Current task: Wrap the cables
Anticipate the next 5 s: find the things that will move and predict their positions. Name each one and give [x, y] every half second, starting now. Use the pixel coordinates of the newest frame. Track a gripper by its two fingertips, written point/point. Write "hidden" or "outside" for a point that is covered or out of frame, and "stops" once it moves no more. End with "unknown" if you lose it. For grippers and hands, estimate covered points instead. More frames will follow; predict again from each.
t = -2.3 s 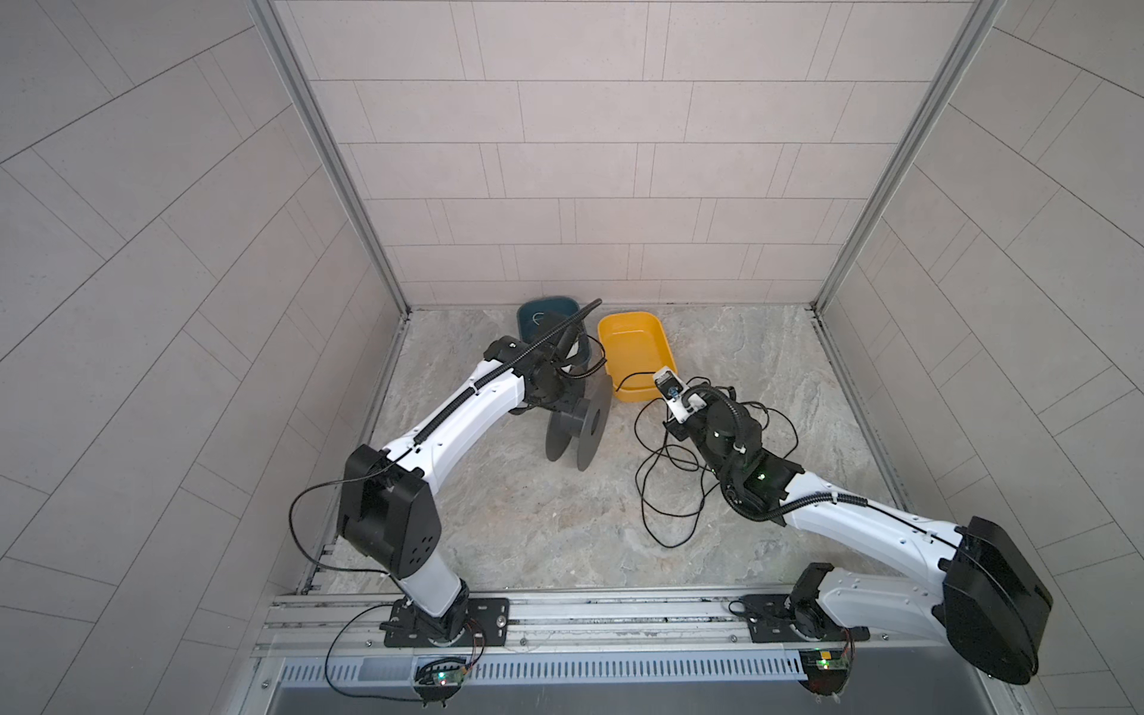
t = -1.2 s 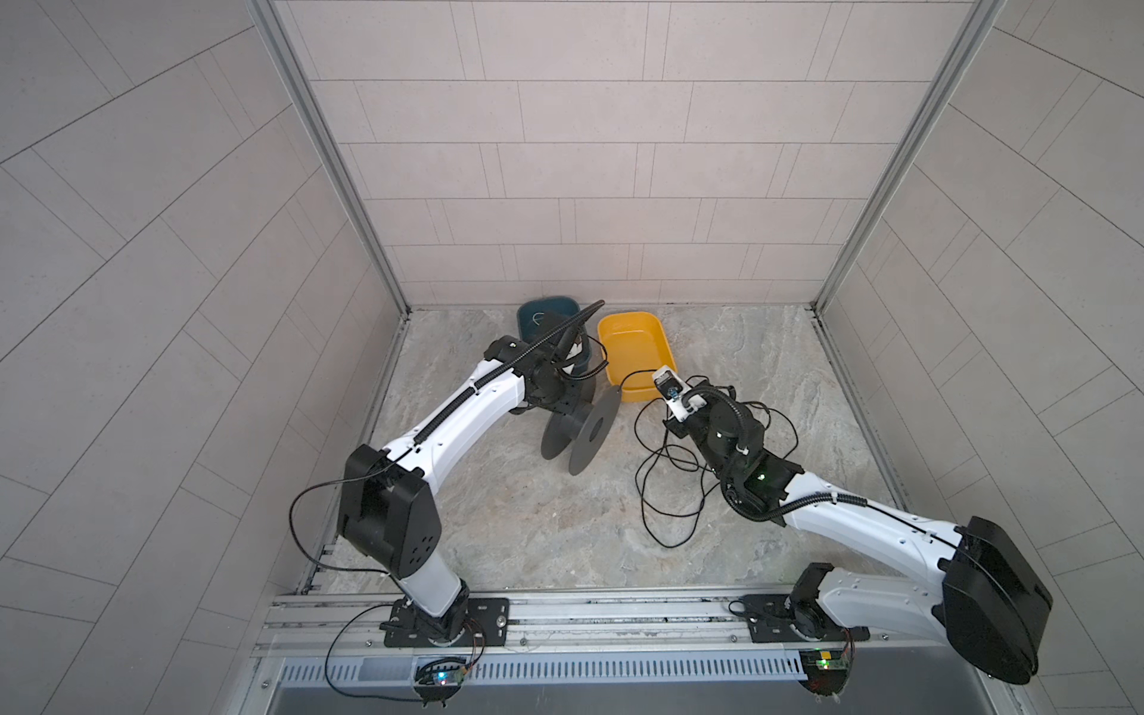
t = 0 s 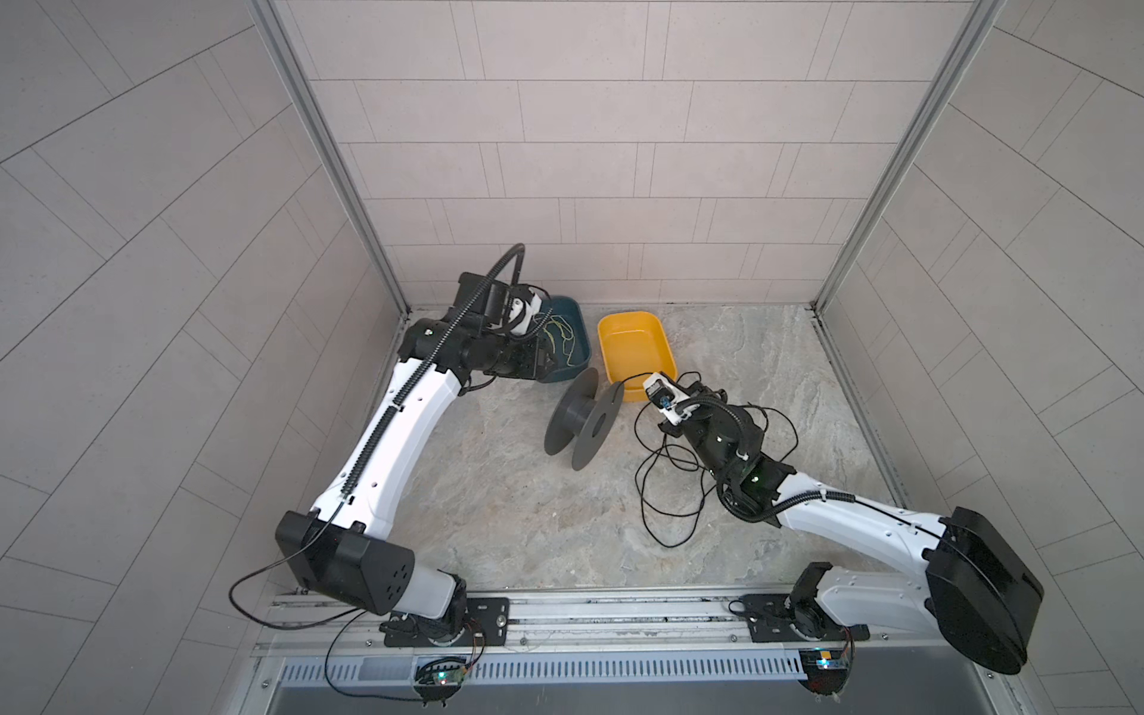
left gripper: [565, 366]/[561, 375] [573, 362]/[571, 372] [581, 362]/[579, 372] [589, 366]/[585, 376] [589, 368]/[587, 374] [594, 365]/[592, 371] [597, 363]/[595, 370] [597, 364]/[595, 371] [599, 371]/[595, 376] [595, 373]/[591, 379] [591, 379]/[587, 383]
right gripper: [649, 375]/[656, 372] [628, 368]/[635, 364] [613, 362]/[618, 358] [608, 357]/[613, 352] [610, 367]/[629, 338] [627, 377]/[648, 350] [624, 374]/[642, 359] [614, 363]/[627, 358] [621, 366]/[627, 362] [611, 355]/[617, 351] [613, 356]/[621, 353]

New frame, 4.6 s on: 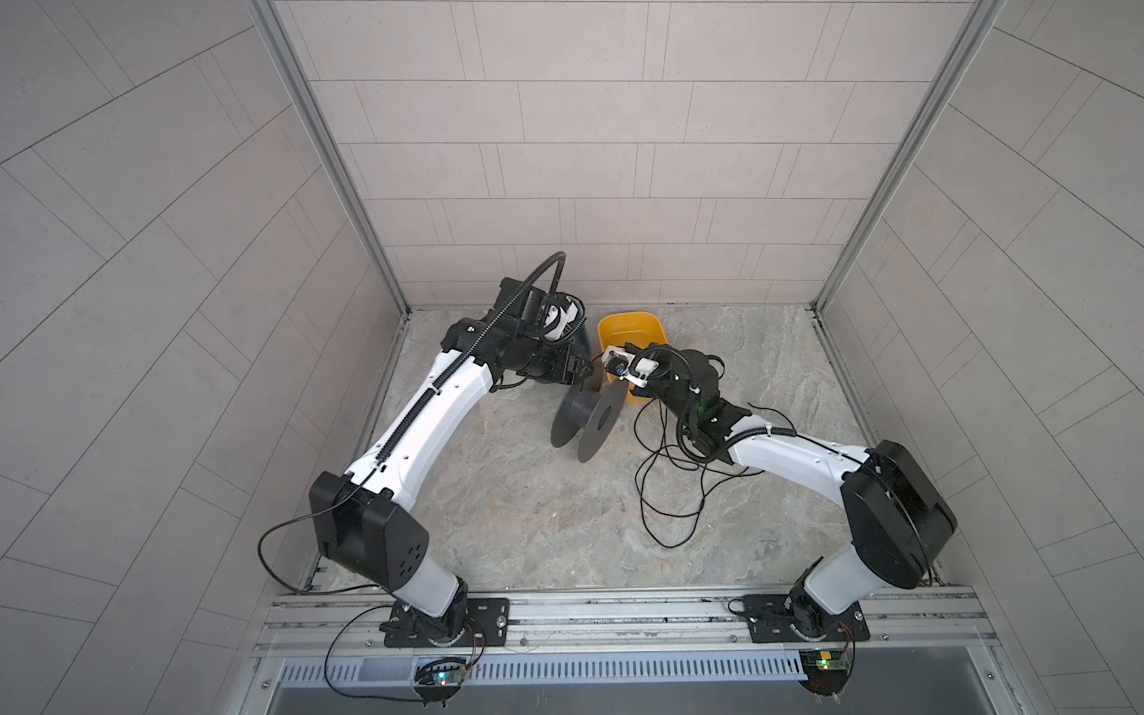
grey cable spool: [588, 411] [588, 411] [588, 411] [588, 411] [586, 413] [584, 415] [584, 416] [576, 407] [569, 396] [569, 388] [569, 386]
left gripper: [594, 374]/[590, 379] [590, 381]/[586, 384] [587, 383]/[584, 387] [587, 385]/[582, 389] [587, 388]/[578, 394] [583, 389]/[573, 395] [575, 388]/[566, 394] [564, 378]/[557, 386] [556, 367]/[550, 376] [553, 360]/[548, 370] [549, 357]/[545, 368]
right gripper: [608, 352]/[615, 349] [615, 357]/[622, 354] [616, 360]/[622, 356] [617, 361]/[622, 357] [617, 361]/[622, 357] [616, 361]/[622, 355] [611, 361]/[622, 342] [627, 350]/[635, 342] [652, 371]/[658, 366] [657, 411]/[660, 396] [638, 419]/[634, 399]

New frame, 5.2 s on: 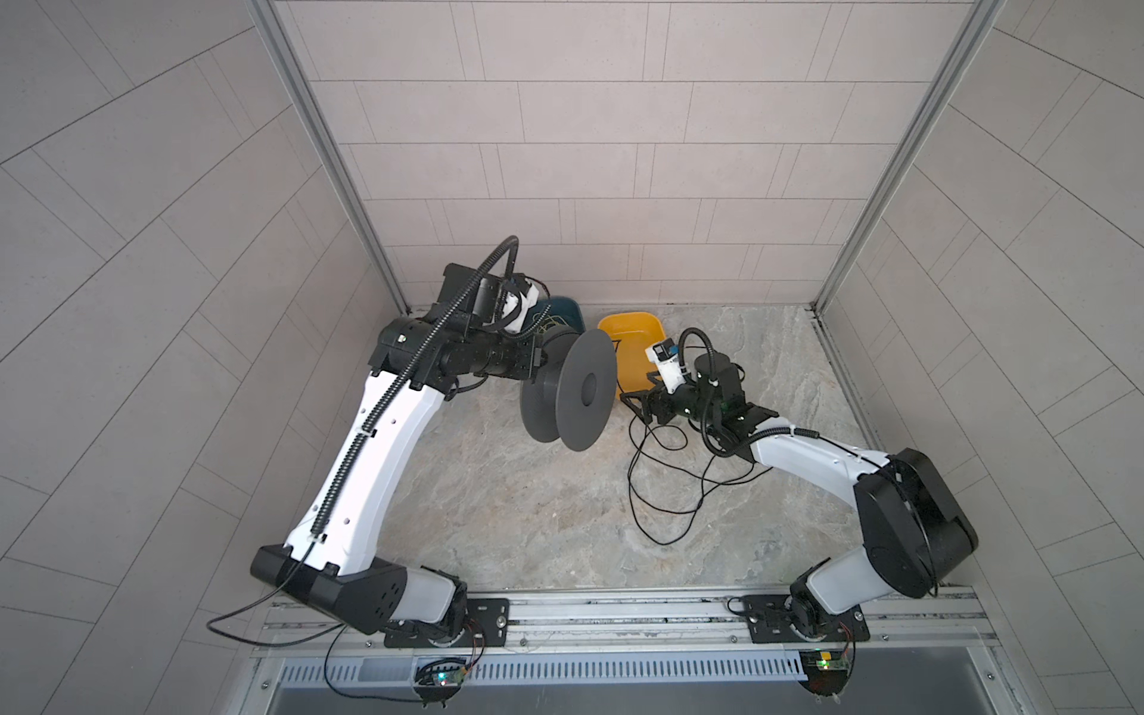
grey cable spool: [568, 386] [566, 374] [557, 356] [540, 342] [534, 343] [527, 345] [535, 361] [542, 379] [540, 389] [543, 390] [549, 384]
long black cable: [676, 449] [674, 447] [671, 449] [663, 456] [654, 456] [645, 456] [639, 453] [636, 450] [638, 444] stops
left gripper: [547, 357]/[543, 368] [540, 344]/[537, 356] [528, 332]/[527, 344] [511, 330]/[511, 342] [509, 333]/[510, 344] [508, 336]/[509, 347] [517, 343]/[516, 353] [527, 352]/[522, 361] [529, 360]/[522, 369] [532, 360]/[526, 369] [536, 354]/[532, 364]
right gripper: [629, 413]/[620, 395] [617, 404]/[614, 396] [615, 410]/[615, 404] [605, 427]/[607, 422] [593, 437]/[596, 432] [581, 447]/[584, 442] [573, 418]/[577, 413] [565, 386]/[570, 381] [594, 340]/[596, 331] [607, 346]/[612, 332] [607, 385]/[622, 366]

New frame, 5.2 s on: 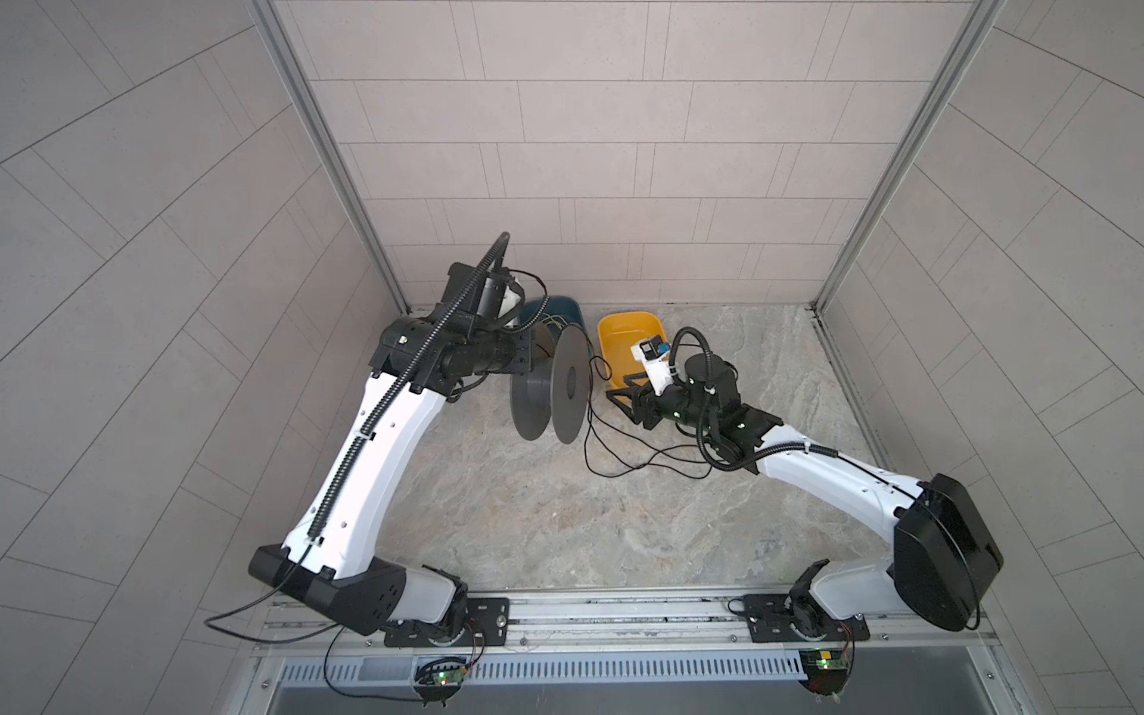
grey cable spool: [551, 383] [552, 388] [551, 388] [554, 387] [548, 385] [543, 374] [538, 363] [528, 351] [508, 338] [488, 324] [484, 336]
long black cable: [638, 440] [638, 440] [640, 436] [643, 433] [645, 432] [657, 428] [667, 425] [665, 427] [650, 430] [634, 434] [621, 437]
left gripper: [538, 352]/[534, 363] [540, 354]/[536, 365] [538, 354]/[534, 365] [538, 354]/[535, 365] [533, 352]/[529, 363] [519, 342]/[517, 353] [506, 331]/[506, 344] [493, 324]/[493, 336] [476, 320]/[478, 331] [459, 315]/[463, 326] [463, 326]/[465, 337]
right gripper: [608, 399]/[626, 377] [590, 381]/[602, 363] [592, 370]/[594, 359] [597, 363]/[599, 355] [607, 365]/[609, 358] [640, 371]/[641, 365] [666, 374]/[668, 368] [666, 379]/[668, 374] [636, 407]/[639, 401] [607, 434]/[610, 429] [583, 425]/[587, 420]

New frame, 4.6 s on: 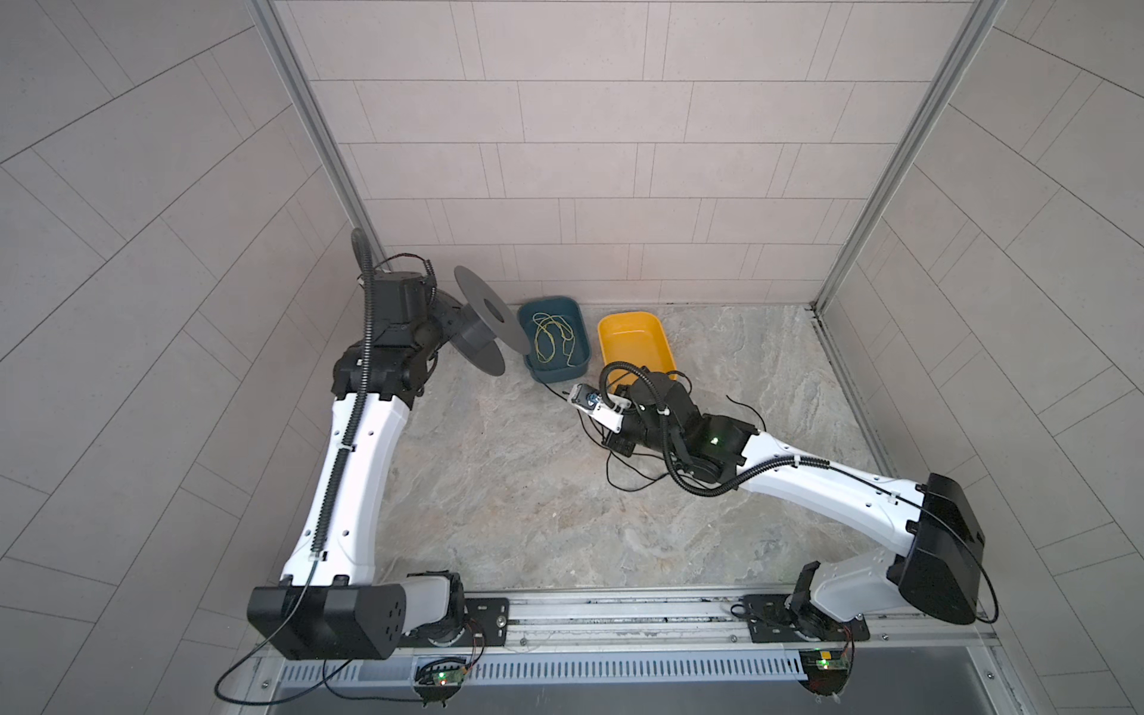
grey cable spool: [484, 322] [484, 340] [508, 359] [530, 382] [544, 390] [554, 381] [559, 376] [566, 348] [565, 332] stops
long black cable: [631, 434] [618, 438] [611, 427] [623, 419] [636, 410] [638, 408] stops
left gripper: [456, 315]/[459, 325] [465, 329]/[467, 340] [495, 340]/[492, 349] [521, 355]/[514, 363] [534, 359]/[527, 370] [538, 349]/[532, 362] [535, 339]/[531, 351] [532, 317]/[531, 329] [527, 304]/[527, 316] stops
right gripper: [601, 440]/[604, 434] [579, 422]/[583, 416] [563, 393]/[568, 388] [576, 366]/[581, 361] [591, 348]/[596, 342] [600, 345]/[604, 340] [612, 352]/[614, 341] [623, 368]/[626, 351] [650, 387]/[639, 364] [650, 406]/[643, 384] [619, 407]/[624, 395]

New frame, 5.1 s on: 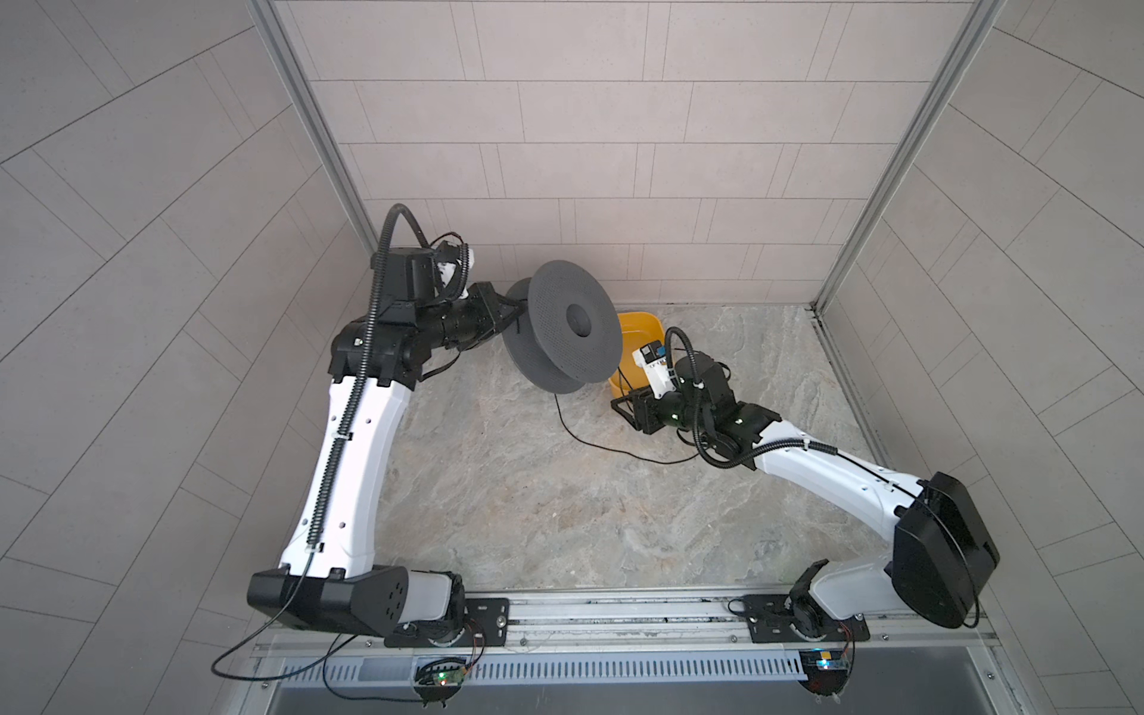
grey cable spool: [563, 327] [563, 316] [558, 306] [555, 306] [551, 304] [546, 301] [515, 313] [498, 328] [505, 340] [523, 342] [541, 342]
long black cable: [645, 406] [645, 404] [642, 402] [638, 399] [636, 400] [635, 402] [641, 406] [669, 394] [713, 391] [708, 407] [699, 417]
left gripper: [524, 302]/[524, 315] [518, 295]/[520, 307] [511, 290]/[513, 302] [510, 290]/[512, 302] [506, 288]/[508, 301] [500, 286]/[502, 299] [474, 297]/[476, 310] [458, 310]/[460, 323] [465, 321]/[467, 333] [483, 321]/[485, 333] [502, 318]/[503, 330]
right gripper: [613, 408]/[620, 397] [620, 390]/[642, 375] [583, 400]/[611, 386] [545, 384]/[572, 376] [547, 371]/[565, 366] [566, 367]/[575, 362] [628, 373]/[633, 368] [719, 371]/[726, 365] [779, 381]/[789, 371] [740, 391]/[755, 375] [681, 399]/[700, 381]

